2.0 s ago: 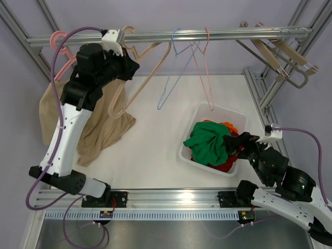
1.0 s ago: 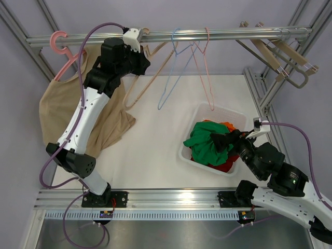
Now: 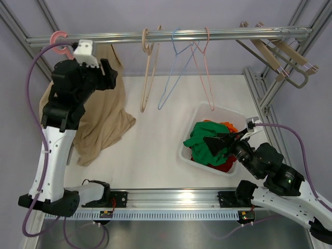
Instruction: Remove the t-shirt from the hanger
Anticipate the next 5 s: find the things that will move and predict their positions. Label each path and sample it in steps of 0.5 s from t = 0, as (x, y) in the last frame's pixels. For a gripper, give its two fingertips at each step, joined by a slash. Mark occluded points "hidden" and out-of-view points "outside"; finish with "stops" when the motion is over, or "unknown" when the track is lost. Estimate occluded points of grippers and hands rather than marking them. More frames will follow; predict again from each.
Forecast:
tan t-shirt: (86, 108) (86, 108) (86, 108) (88, 107) (90, 106) (92, 103) (91, 101) (101, 89) (106, 90) (108, 91) (109, 85)
thick pink plastic hanger: (76, 70) (76, 70) (76, 70) (76, 70) (76, 70) (77, 69) (76, 66) (82, 61) (85, 63) (88, 64) (91, 58)
robot's left gripper: (103, 71)/(117, 72) (71, 75)/(89, 74) (62, 64)/(83, 65) (63, 66)/(76, 66) (69, 67)/(82, 67) (59, 60)/(78, 60) (55, 61)/(75, 61) (71, 63)/(77, 63) (79, 65)/(81, 65) (82, 66)/(83, 66) (85, 58)/(85, 58)
robot's right gripper: (204, 137)/(217, 133) (192, 147)/(202, 140) (184, 150)/(194, 142) (182, 151)/(192, 142) (186, 149)/(196, 140) (183, 148)/(193, 139) (182, 147)/(193, 139) (180, 146)/(191, 137) (182, 146)/(193, 137) (183, 145)/(194, 135) (178, 140)/(188, 130)

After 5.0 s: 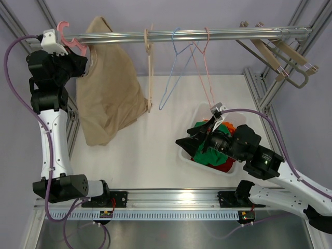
tan t-shirt: (109, 85) (113, 104) (113, 109) (110, 109) (109, 113) (104, 103) (103, 115) (105, 132) (126, 138) (173, 126) (268, 75)
thick pink plastic hanger: (91, 58) (96, 83) (90, 104) (84, 111) (83, 109) (83, 100) (84, 132) (88, 137) (101, 143) (116, 154) (119, 166)
robot's left gripper: (84, 58)/(85, 58) (92, 85)/(93, 85) (85, 105)/(85, 105) (77, 115)/(78, 115) (77, 111)/(77, 111) (74, 111)/(74, 111) (62, 167)/(63, 168) (67, 167)/(67, 169) (87, 155)/(88, 156) (107, 163)/(107, 163) (108, 171)/(108, 172)
robot's right gripper: (177, 140)/(187, 130) (143, 164)/(155, 147) (105, 197)/(116, 175) (103, 195)/(118, 173) (115, 200)/(115, 200) (149, 186)/(149, 186) (140, 121)/(141, 121) (108, 149)/(118, 123) (140, 136)/(140, 136) (188, 84)/(188, 84) (300, 11)/(300, 11)

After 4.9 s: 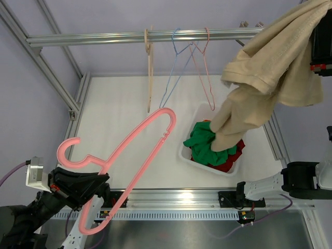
tan t-shirt: (274, 72) (224, 102) (232, 88) (219, 118) (215, 126) (217, 129) stops
thick pink plastic hanger: (120, 167) (112, 158) (105, 154) (99, 150) (97, 140) (103, 120) (113, 91) (120, 71) (119, 66) (116, 68) (118, 64)
pink wire hanger: (203, 68) (203, 68) (203, 68) (200, 61) (200, 64) (202, 66) stops
robot's left gripper: (108, 172)/(108, 173) (102, 161)/(102, 162) (99, 157)/(99, 157) (93, 154)/(93, 154) (91, 143)/(92, 143) (101, 118)/(101, 117) (109, 86)/(110, 86) (117, 64)/(118, 64) (118, 66)/(119, 66) (112, 74)/(123, 73) (96, 81)/(117, 80)
robot's right gripper: (314, 3)/(314, 3) (243, 47)/(243, 47) (257, 24)/(257, 24) (229, 105)/(229, 105) (219, 134)/(219, 134) (221, 139)/(232, 146) (228, 134)/(245, 137) (217, 137)/(233, 137) (214, 137)/(230, 137) (212, 137)/(228, 137) (219, 133)/(236, 131)

